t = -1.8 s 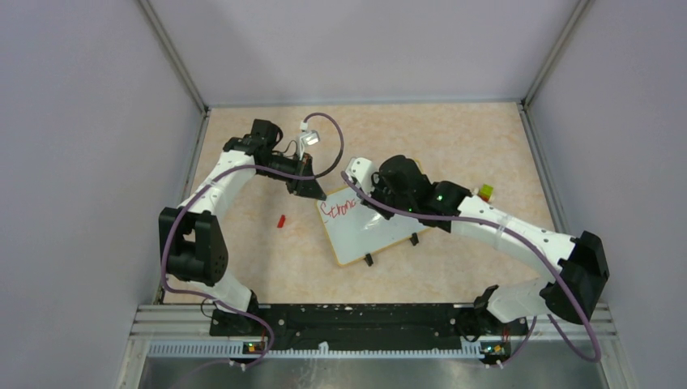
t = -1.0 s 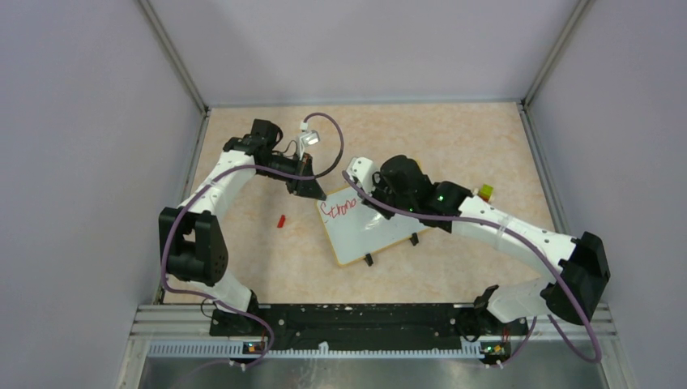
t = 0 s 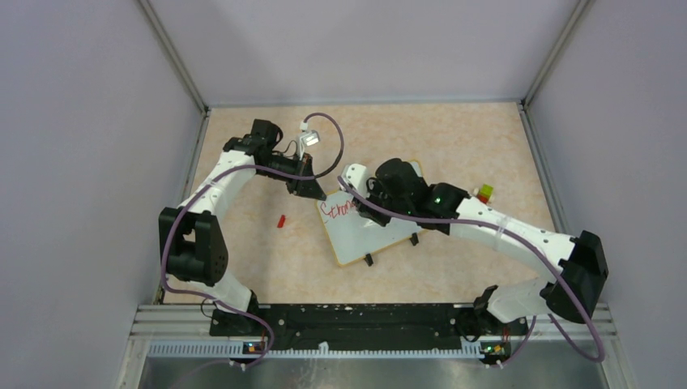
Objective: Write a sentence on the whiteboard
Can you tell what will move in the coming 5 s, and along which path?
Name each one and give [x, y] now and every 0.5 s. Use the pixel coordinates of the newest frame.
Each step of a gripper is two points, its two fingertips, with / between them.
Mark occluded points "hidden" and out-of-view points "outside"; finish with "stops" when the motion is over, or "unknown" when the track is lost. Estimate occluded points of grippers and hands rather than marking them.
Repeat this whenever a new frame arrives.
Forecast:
white marker with red tip: [362, 212] [378, 203] [379, 199] [378, 196] [378, 199] [379, 200] [380, 198] [381, 197] stops
robot's right gripper: [361, 212]/[362, 210] [376, 201]/[377, 199] [377, 196]/[378, 194] [377, 193]/[379, 191] [378, 201]/[379, 199] [378, 201]/[379, 199] [379, 196]/[380, 194] [380, 194]/[381, 192] [382, 201]/[383, 199] [382, 193]/[384, 191] [384, 193]/[385, 191]

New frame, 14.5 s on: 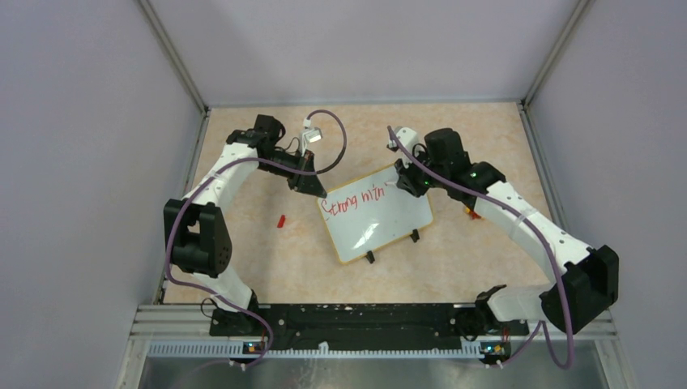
white marker with red tip: [399, 184] [400, 183] [400, 181] [400, 179] [401, 182] [404, 190] [406, 189] [407, 190] [408, 188] [402, 197] [391, 210]
robot's right gripper: [399, 183]/[400, 181] [398, 186]/[399, 184] [400, 191]/[402, 190] [400, 177]/[401, 175] [399, 176]/[401, 174] [403, 190]/[404, 188] [406, 188]/[408, 186] [407, 187]/[408, 185] [407, 188]/[409, 186] [406, 189]/[407, 187] [393, 202]/[394, 200]

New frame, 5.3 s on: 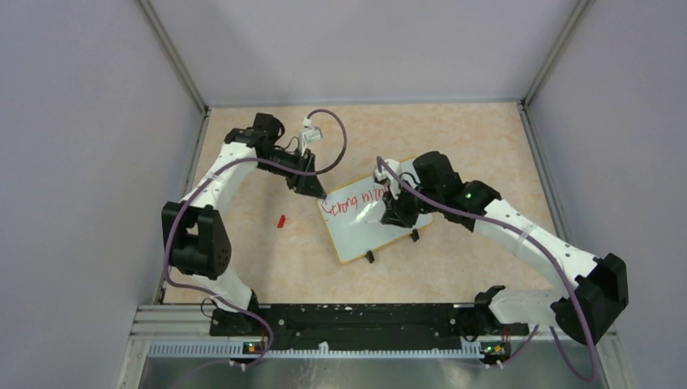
white marker with red tip: [381, 219] [371, 220] [366, 225] [360, 230] [356, 234] [354, 238] [355, 243] [358, 246] [360, 237] [364, 236] [368, 229]
robot's right gripper: [381, 219]/[382, 217] [369, 220]/[369, 218] [356, 229]/[357, 226] [355, 233]/[355, 231] [354, 234]/[355, 231] [351, 239]/[352, 236] [359, 241]/[359, 239] [356, 246]/[357, 244] [359, 236]/[360, 234] [363, 235]/[364, 233] [368, 228]/[369, 226]

